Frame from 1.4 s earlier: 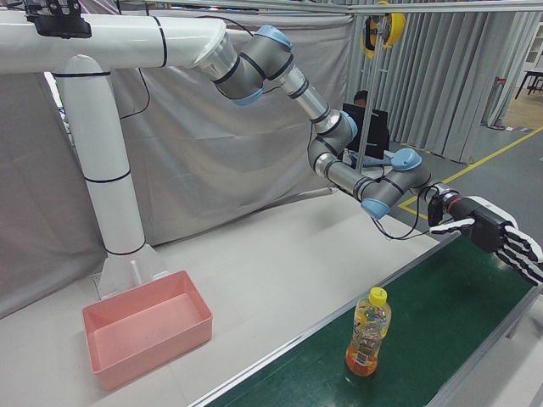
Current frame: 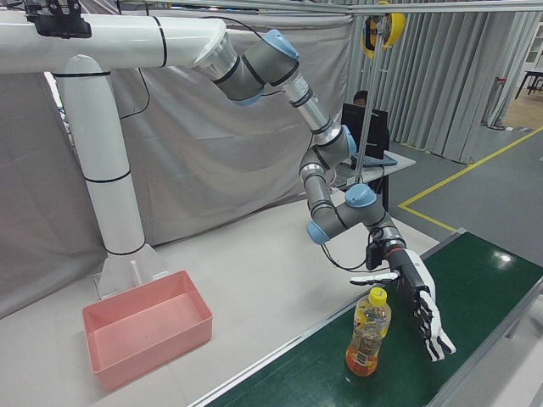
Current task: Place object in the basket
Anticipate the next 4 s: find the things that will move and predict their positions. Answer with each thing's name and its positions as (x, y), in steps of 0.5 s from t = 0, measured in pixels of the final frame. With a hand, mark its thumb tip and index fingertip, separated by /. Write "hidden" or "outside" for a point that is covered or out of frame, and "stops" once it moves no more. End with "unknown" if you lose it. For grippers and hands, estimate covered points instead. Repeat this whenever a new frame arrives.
yellow-capped drink bottle: (368, 334) (369, 335) (369, 335) (343, 330) (290, 318) (237, 306) (188, 303) (174, 297) (173, 289)
robot hand: (350, 281)/(453, 350) (348, 299)/(423, 352) (345, 317)/(392, 354) (319, 321)/(346, 349) (270, 311)/(283, 336) (220, 301)/(221, 324) (175, 293)/(169, 315) (166, 281)/(151, 308) (168, 268)/(143, 302)

